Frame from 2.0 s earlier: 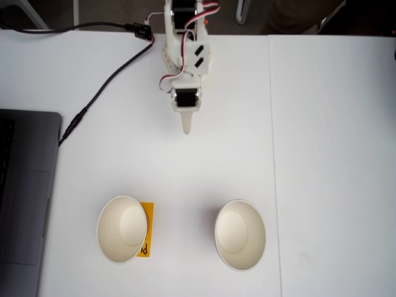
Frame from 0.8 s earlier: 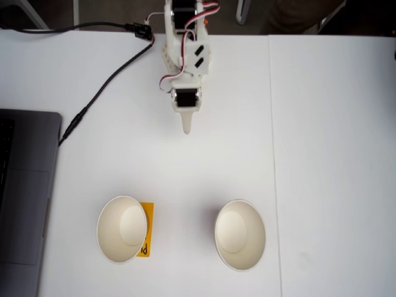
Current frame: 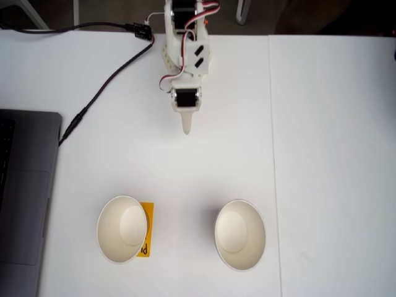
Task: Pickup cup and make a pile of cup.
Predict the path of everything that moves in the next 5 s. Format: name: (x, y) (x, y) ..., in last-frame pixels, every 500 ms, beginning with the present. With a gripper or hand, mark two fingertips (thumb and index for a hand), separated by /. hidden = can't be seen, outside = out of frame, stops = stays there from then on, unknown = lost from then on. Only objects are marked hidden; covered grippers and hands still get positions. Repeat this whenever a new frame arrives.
white robot gripper: (187, 134)/(187, 131) (187, 134)/(187, 131) (187, 134)/(187, 131) (187, 134)/(187, 131) (187, 133)/(187, 130) (187, 134)/(187, 132) (187, 148)/(187, 146) (179, 173)/(179, 171) (155, 193)/(156, 189) (125, 208)/(130, 196) (110, 240)/(125, 209)

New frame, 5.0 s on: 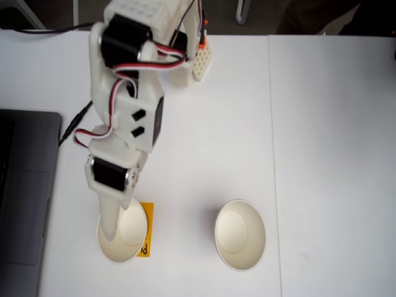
white robot gripper: (110, 240)/(125, 209) (119, 229)/(132, 192) (112, 224)/(127, 186) (115, 225)/(130, 186) (118, 226)/(133, 186) (119, 226)/(135, 184) (125, 228)/(139, 185) (127, 228)/(140, 184) (129, 226)/(142, 183) (129, 235)/(141, 193) (130, 235)/(140, 200)

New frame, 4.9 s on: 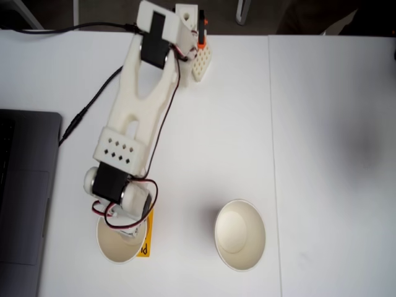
paper cup with yellow sticky note: (123, 229) (120, 238) (123, 235) (124, 234) (120, 237) (115, 241) (158, 238) (203, 231) (246, 222) (254, 226) (250, 224)
white robot gripper: (131, 236)/(141, 197) (129, 230)/(136, 209) (132, 217)/(135, 207) (133, 210)/(134, 207) (126, 216)/(128, 212) (120, 221)/(122, 216) (162, 214)/(162, 209) (201, 206)/(201, 201) (238, 198)/(237, 193) (244, 203)/(243, 199) (241, 200)/(240, 196)

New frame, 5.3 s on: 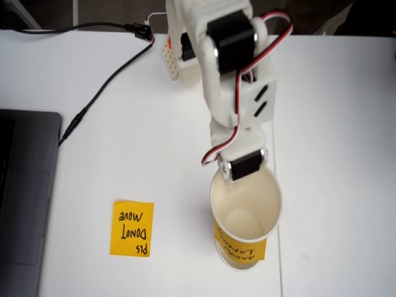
paper cup with yellow sticky note: (246, 213) (246, 215) (247, 216) (248, 218) (243, 230) stops
white robot gripper: (238, 189)/(236, 185) (239, 192)/(238, 188) (240, 194)/(239, 191) (242, 197)/(241, 194) (250, 226)/(241, 194) (233, 222)/(225, 181) (207, 205)/(204, 166) (187, 192)/(187, 154) (186, 176)/(186, 139) (186, 171)/(186, 134) (186, 150)/(186, 133)

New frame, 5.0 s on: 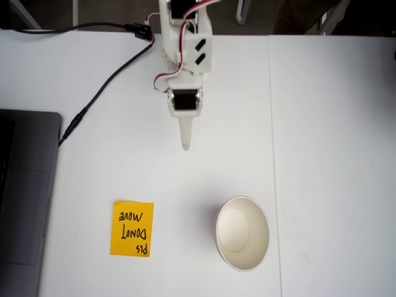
white robot gripper: (186, 150)/(186, 133) (186, 134)/(186, 131) stops
human hand: outside outside outside outside outside outside (13, 70)/(0, 57) (3, 101)/(0, 91) outside outside outside

